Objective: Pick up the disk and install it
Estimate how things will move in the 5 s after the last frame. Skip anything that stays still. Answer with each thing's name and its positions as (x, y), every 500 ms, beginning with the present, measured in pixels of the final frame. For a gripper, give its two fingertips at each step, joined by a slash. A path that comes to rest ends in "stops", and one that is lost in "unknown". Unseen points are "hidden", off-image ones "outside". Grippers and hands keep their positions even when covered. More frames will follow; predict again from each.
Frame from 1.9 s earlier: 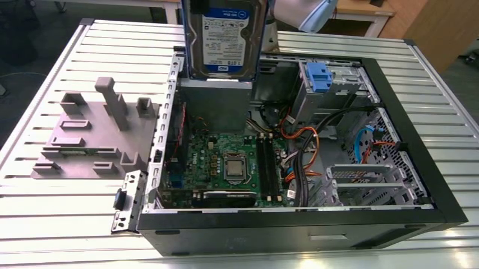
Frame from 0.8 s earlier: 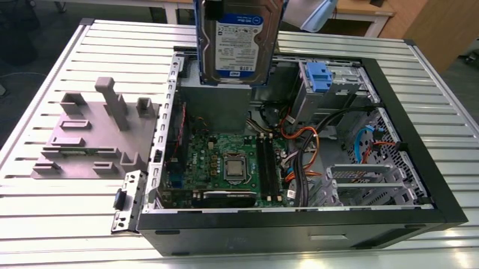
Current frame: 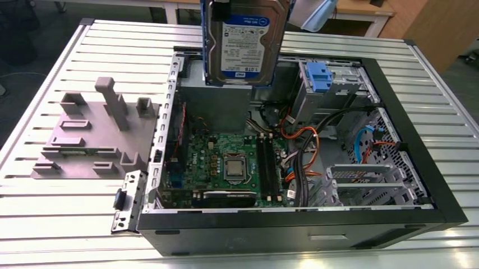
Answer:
hard drive in blue caddy: (244, 37) (244, 37) (245, 38) (245, 38) (245, 39) (245, 40) (246, 40) (246, 42) (246, 44) stops
gripper: (220, 8)/(220, 19) (221, 8)/(221, 19) (221, 9)/(221, 20) (221, 10)/(221, 20) (221, 10)/(221, 21) (221, 11)/(221, 22) (221, 11)/(221, 22) (221, 13)/(221, 24) (221, 16)/(221, 27) stops

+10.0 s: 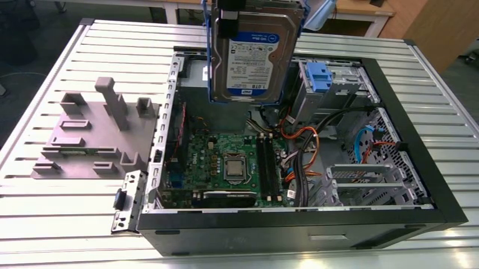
hard drive in blue caddy: (253, 53) (254, 56) (254, 58) (254, 59) (254, 60) (254, 61) (254, 62) (255, 63) stops
gripper: (226, 24)/(226, 35) (226, 26)/(226, 38) (226, 28)/(226, 40) (226, 28)/(226, 41) (226, 29)/(226, 41) (226, 31)/(226, 43) (226, 33)/(226, 45) (226, 35)/(226, 48) stops

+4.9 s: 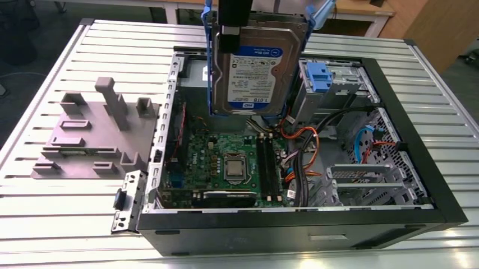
hard drive in blue caddy: (255, 66) (256, 68) (256, 71) (257, 73) (258, 74) (259, 74) (261, 75) (264, 76) stops
gripper: (227, 37)/(227, 50) (227, 38)/(228, 51) (227, 41)/(228, 54) (227, 43)/(228, 56) (229, 43)/(229, 57) (230, 44)/(231, 58) (232, 46)/(232, 60) (236, 47)/(237, 61) stops

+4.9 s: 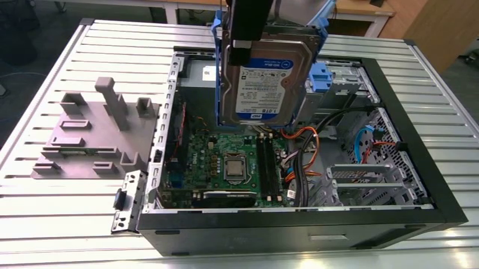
hard drive in blue caddy: (265, 78) (268, 80) (272, 83) (277, 86) (283, 89) (288, 92) (291, 98) (295, 101) (302, 103) (313, 105) (315, 109)
gripper: (236, 48)/(237, 62) (237, 51)/(238, 65) (245, 52)/(247, 66) (256, 53)/(258, 68) (258, 57)/(261, 72) (259, 63)/(262, 78) (260, 68)/(263, 84) (264, 71)/(266, 88) (274, 72)/(277, 89) (284, 73)/(288, 90) (286, 78)/(291, 95)

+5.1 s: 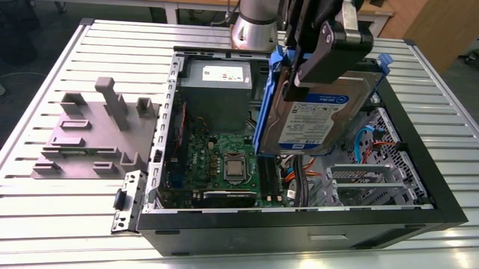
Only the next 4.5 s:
hard drive in blue caddy: (315, 110) (319, 112) (322, 114) (324, 114) (325, 115) (326, 115) (328, 115) (331, 117) (334, 119) (337, 121)
gripper: (287, 79)/(291, 96) (292, 83)/(296, 100) (295, 84)/(299, 102) (297, 85)/(302, 103) (297, 85)/(302, 103) (298, 86)/(303, 103) (300, 86)/(305, 103) (304, 87)/(309, 104) (307, 90)/(313, 107) (311, 92)/(317, 109)

